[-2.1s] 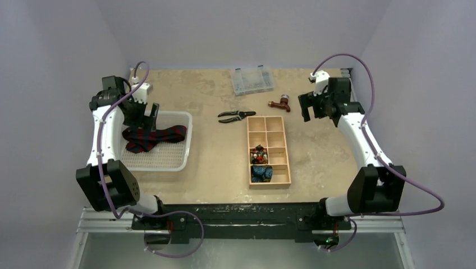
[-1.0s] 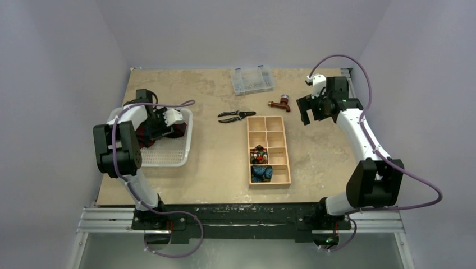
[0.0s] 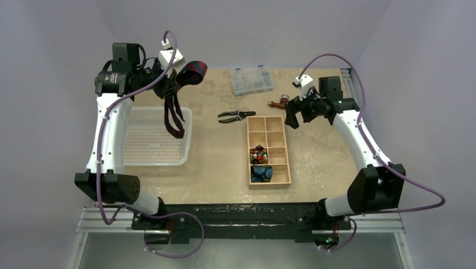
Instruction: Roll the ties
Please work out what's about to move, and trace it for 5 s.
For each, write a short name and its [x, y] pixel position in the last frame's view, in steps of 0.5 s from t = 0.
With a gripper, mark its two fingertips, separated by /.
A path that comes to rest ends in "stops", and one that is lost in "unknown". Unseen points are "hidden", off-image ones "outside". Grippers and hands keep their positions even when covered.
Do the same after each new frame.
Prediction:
red and navy striped tie: [181, 93] [184, 77] [189, 69] [194, 77] [201, 86] [204, 93] [210, 99] [236, 124] [266, 158] [272, 158] [272, 155]
wooden compartment tray with rolled ties: [268, 151] [268, 151] [281, 151] [302, 151] [310, 150] [316, 148] [322, 129] [331, 97] stops
robot's left gripper: [180, 87]/[180, 87] [186, 61]/[186, 61] [186, 62]/[186, 62] [200, 74]/[200, 74] [206, 81]/[206, 81] [205, 84]/[205, 84] [206, 90]/[206, 90] [243, 115]/[243, 115] [233, 120]/[240, 133] [236, 175]/[231, 191] [237, 182]/[237, 182]
robot's right gripper: [285, 122]/[300, 111] [241, 148]/[244, 137] [247, 167]/[248, 155] [286, 140]/[288, 128] [303, 169]/[303, 165] [301, 193]/[301, 193] [312, 166]/[312, 166] [307, 114]/[310, 106] [319, 130]/[331, 123] [301, 148]/[309, 141] [300, 147]/[308, 141]

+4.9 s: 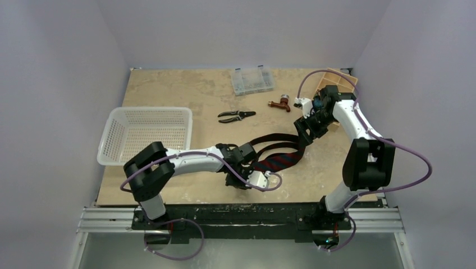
red and navy striped tie: [273, 156] [270, 153] [268, 152] [270, 152] [278, 155] [286, 157] [286, 157] [286, 157] [284, 156] stops
robot's left gripper: [238, 185]/[237, 188] [224, 137]/[224, 137] [219, 141]/[219, 141] [219, 141]/[219, 141] [213, 142]/[213, 142] [206, 133]/[211, 139] [223, 148]/[223, 160] [215, 155]/[215, 155] [197, 154]/[197, 154] [199, 150]/[199, 160] [207, 130]/[213, 148]
robot's right gripper: [300, 147]/[308, 141] [283, 150]/[290, 138] [253, 181]/[251, 162] [250, 173]/[250, 170] [320, 128]/[320, 128] [341, 143]/[352, 137] [339, 155]/[342, 154] [340, 156]/[341, 155] [344, 159]/[345, 159] [333, 156]/[339, 154] [321, 158]/[326, 154]

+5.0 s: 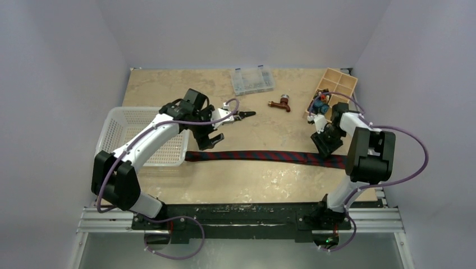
red and navy striped tie: [281, 157] [296, 156] [299, 156] [299, 156] [299, 156] [299, 156] [299, 156] [299, 156] [299, 156] [306, 157] [315, 158]
white plastic basket: [144, 136] [144, 136] [144, 136] [144, 136] [145, 101] [149, 89] stops
robot's left gripper: [207, 129]/[213, 147] [207, 115]/[218, 133] [205, 122]/[214, 140] [154, 168]/[160, 187] [140, 139]/[151, 153] [182, 126]/[189, 145] [208, 140]/[208, 159] [217, 140]/[218, 158] [217, 139]/[219, 157] [228, 141]/[230, 159] [238, 144]/[239, 161]
robot's right gripper: [322, 158]/[327, 154] [350, 157]/[357, 152] [333, 114]/[349, 98] [309, 119]/[321, 106] [302, 130]/[313, 116] [286, 139]/[291, 133] [264, 146]/[267, 144] [280, 156]/[287, 146] [289, 161]/[292, 153] [305, 162]/[306, 157] [324, 166]/[326, 157]

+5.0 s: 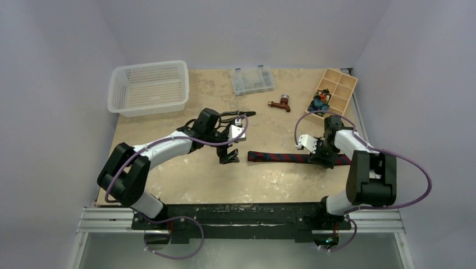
robot's left gripper: [238, 144]/[240, 161] [242, 148]/[243, 164] [241, 154]/[241, 166] [241, 157]/[241, 167] [245, 159]/[245, 167] [244, 160]/[244, 169] [242, 160]/[242, 166] [260, 153]/[261, 159] [260, 158]/[261, 163] [262, 155]/[262, 161] [264, 156]/[265, 162]
robot's right gripper: [324, 168]/[327, 156] [316, 154]/[323, 137] [274, 147]/[276, 145] [261, 156]/[262, 156] [261, 158]/[262, 158] [260, 159]/[260, 159] [260, 162]/[260, 162] [260, 161]/[260, 161] [261, 158]/[264, 157] [267, 153]/[273, 153] [265, 154]/[268, 155]

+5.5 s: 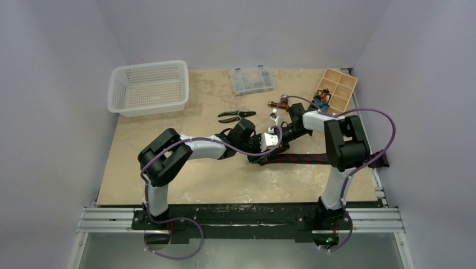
robot's left gripper: [266, 154]/[267, 160] [257, 145]/[260, 162] [264, 151]/[266, 169] [263, 155]/[264, 161] [261, 155]/[262, 162] [263, 150]/[265, 165] [268, 157]/[268, 162] [263, 152]/[263, 163] [253, 154]/[254, 161] [264, 153]/[264, 157] [267, 154]/[268, 158]

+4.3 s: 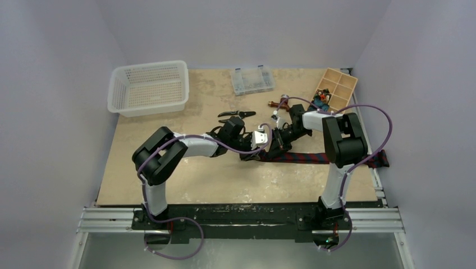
robot's left gripper: [260, 154]/[260, 159] [268, 154]/[268, 159] [265, 156]/[266, 159] [265, 156]/[265, 159] [261, 153]/[262, 165] [262, 151]/[263, 168] [264, 157]/[264, 160] [269, 152]/[270, 163] [266, 156]/[266, 161] stops

